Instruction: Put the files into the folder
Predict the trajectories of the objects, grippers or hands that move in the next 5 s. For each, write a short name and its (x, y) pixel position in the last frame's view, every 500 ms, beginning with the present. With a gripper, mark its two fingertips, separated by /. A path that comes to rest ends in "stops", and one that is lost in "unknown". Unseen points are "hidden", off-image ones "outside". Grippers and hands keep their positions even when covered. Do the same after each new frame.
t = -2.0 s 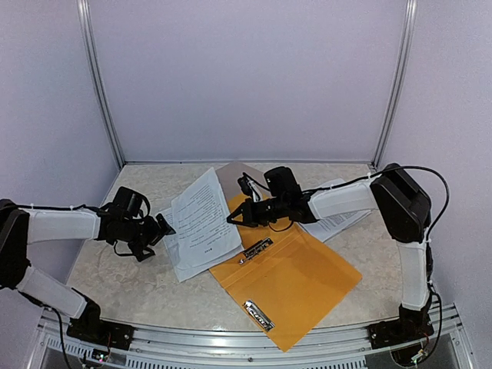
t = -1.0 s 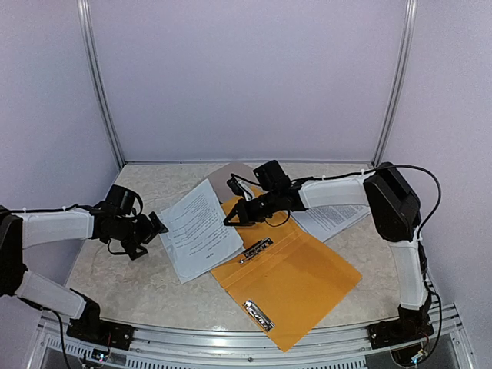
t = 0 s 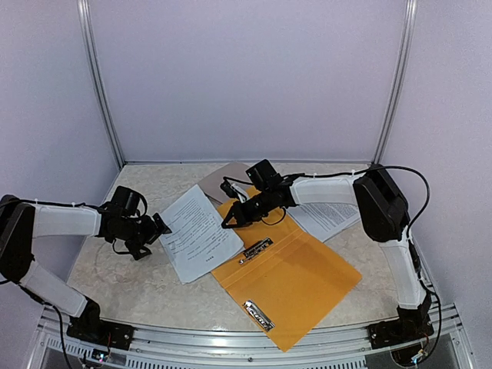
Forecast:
robot's left gripper: (150, 251)/(170, 231) (150, 250)/(170, 231) (150, 250)/(170, 231) (151, 250)/(170, 231) (163, 245)/(181, 225) (167, 245)/(186, 225) (167, 245)/(186, 224) (167, 245)/(186, 225) (165, 246)/(184, 225) (168, 244)/(186, 223) (169, 242)/(188, 222)
robot's right gripper: (224, 226)/(224, 226) (227, 233)/(227, 233) (225, 232)/(229, 232) (225, 226)/(234, 225) (229, 228)/(241, 225) (229, 232)/(239, 231) (226, 235)/(234, 235) (225, 235)/(232, 236) (229, 232)/(236, 233) (225, 233)/(233, 235) (223, 232)/(229, 234)

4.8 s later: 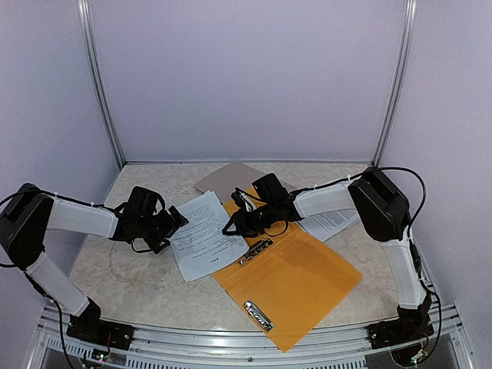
stack of printed white sheets: (204, 236) (205, 234) (207, 230) (219, 219) (230, 216) (234, 215) (237, 214) (237, 219) stops
robot's left gripper: (169, 243)/(187, 222) (169, 242)/(188, 222) (163, 246)/(181, 226) (155, 240)/(171, 219) (181, 233)/(193, 210) (196, 236)/(206, 214) (212, 236)/(218, 219) (218, 228)/(220, 223) (214, 228)/(217, 217) (214, 224)/(216, 216) (214, 218)/(215, 212)
robot's right gripper: (223, 233)/(230, 235) (224, 233)/(226, 233) (226, 230)/(226, 230) (233, 208)/(233, 208) (246, 214)/(246, 214) (250, 207)/(250, 207) (252, 209)/(252, 209) (254, 214)/(254, 214) (256, 213)/(256, 213) stops

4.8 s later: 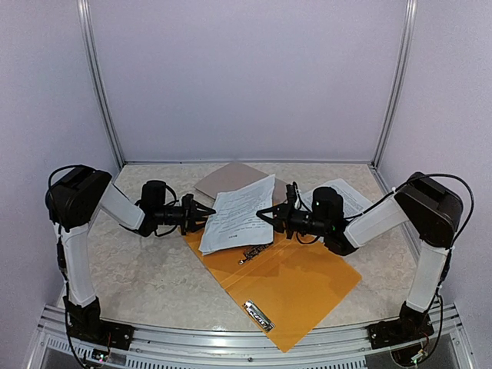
stack of printed white sheets: (241, 218) (241, 220) (240, 221) (240, 222) (224, 210) (219, 230) (218, 222) (224, 221) (229, 222) (230, 224) (232, 226)
robot's left gripper: (213, 220)/(215, 212) (216, 217)/(217, 211) (219, 219)/(220, 216) (218, 217)/(218, 217) (209, 193)/(209, 193) (208, 211)/(208, 211) (207, 199)/(207, 199) (214, 200)/(214, 200) (224, 204)/(224, 204) (224, 205)/(224, 205) (225, 208)/(225, 208)
robot's right gripper: (258, 213)/(258, 213) (260, 217)/(260, 217) (261, 219)/(261, 219) (263, 223)/(264, 226) (264, 215)/(276, 220) (266, 223)/(279, 225) (270, 223)/(283, 224) (276, 221)/(289, 222) (277, 223)/(290, 225) (279, 226)/(293, 227) (286, 217)/(301, 218)

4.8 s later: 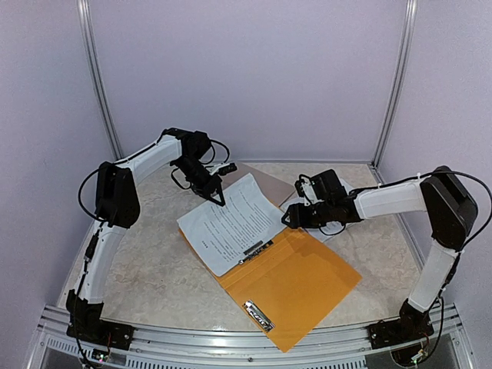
robot's left gripper: (224, 205)/(224, 205) (227, 210)/(227, 210) (224, 209)/(224, 209) (224, 198)/(224, 198) (227, 202)/(227, 202) (227, 207)/(227, 207) (224, 209)/(228, 211) (224, 210)/(230, 214) (224, 211)/(231, 215) (220, 209)/(233, 217) (214, 199)/(230, 210)
robot's right gripper: (283, 220)/(297, 220) (290, 212)/(305, 212) (290, 213)/(305, 214) (289, 217)/(303, 218) (288, 221)/(302, 222) stops

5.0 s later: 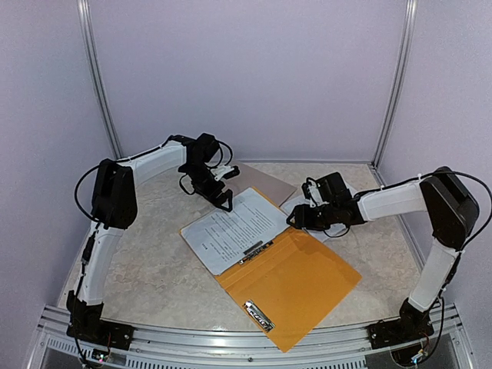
robot's left gripper: (215, 200)/(231, 211) (201, 190)/(224, 196) (228, 207)/(249, 203) (234, 226)/(253, 220) (234, 232)/(253, 226) stops
robot's right gripper: (288, 221)/(302, 222) (279, 216)/(291, 214) (268, 222)/(280, 218) (272, 231)/(284, 227) (272, 232)/(284, 228) (262, 234)/(271, 226) (233, 252)/(238, 239) (235, 271)/(236, 257) (237, 270)/(237, 258) (241, 269)/(241, 262) (241, 265)/(241, 262)

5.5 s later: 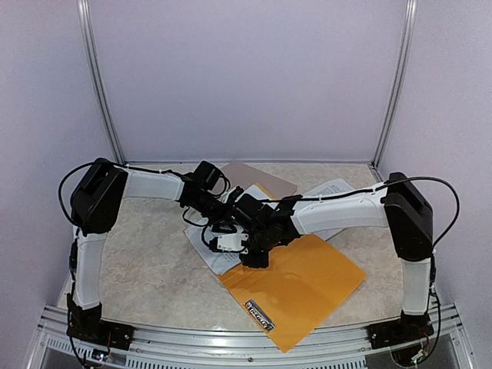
robot's right gripper: (243, 261)/(243, 258) (248, 254)/(248, 251) (265, 252)/(267, 245) (259, 247)/(267, 228) (247, 247)/(255, 230) (247, 245)/(254, 232) (242, 248)/(250, 233) (245, 251)/(251, 238) (252, 246)/(257, 238) (270, 246)/(279, 237) (264, 244)/(278, 231)

